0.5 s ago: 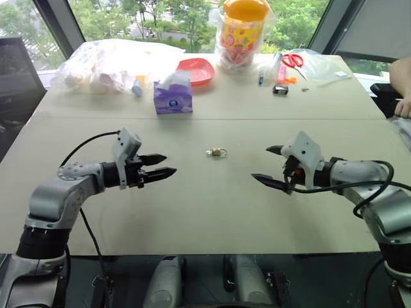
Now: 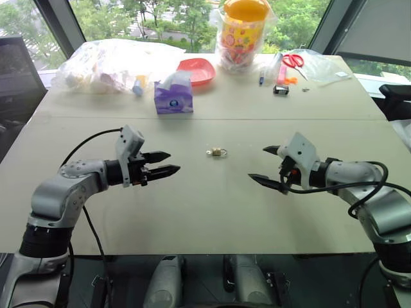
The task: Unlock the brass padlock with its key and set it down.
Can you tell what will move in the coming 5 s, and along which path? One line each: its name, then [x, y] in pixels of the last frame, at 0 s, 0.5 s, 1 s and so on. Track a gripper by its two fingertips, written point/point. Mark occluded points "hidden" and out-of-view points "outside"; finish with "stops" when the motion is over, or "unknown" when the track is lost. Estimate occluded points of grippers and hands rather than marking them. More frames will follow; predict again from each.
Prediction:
brass padlock: [219, 152] [215, 152] [211, 152] [212, 147] [218, 138] [223, 131] [223, 132] [224, 133] [223, 132] stops
small silver key: [209, 152] [206, 152] [202, 152] [202, 146] [207, 137] [212, 129] [212, 130] [212, 132] [211, 131] hidden hidden
left gripper: [171, 155]/[180, 167] [167, 158]/[176, 172] [163, 162]/[171, 177] [175, 153]/[180, 165] [196, 139]/[197, 145] [213, 128]/[211, 130] [213, 129]/[211, 131] [212, 129]/[214, 134] [214, 126]/[218, 135] [222, 128]/[224, 133] [219, 128]/[222, 133]
right gripper: [263, 150]/[248, 175] [237, 149]/[228, 167] [212, 148]/[208, 160] [209, 143]/[206, 151] [214, 133]/[212, 142] [218, 125]/[216, 135] [219, 127]/[216, 136] [219, 128]/[217, 137] [219, 126]/[216, 136] [219, 126]/[216, 136] [230, 116]/[216, 139]

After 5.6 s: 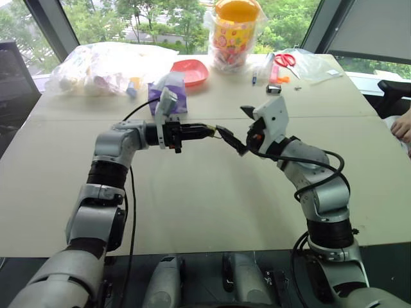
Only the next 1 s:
brass padlock: [215, 132] [215, 132] [229, 150]
left gripper: [211, 127]/[214, 133] [213, 124]/[215, 130] [231, 144]/[230, 149]
right gripper: [240, 107]/[216, 126] [238, 117]/[215, 135] [266, 139]/[247, 165]

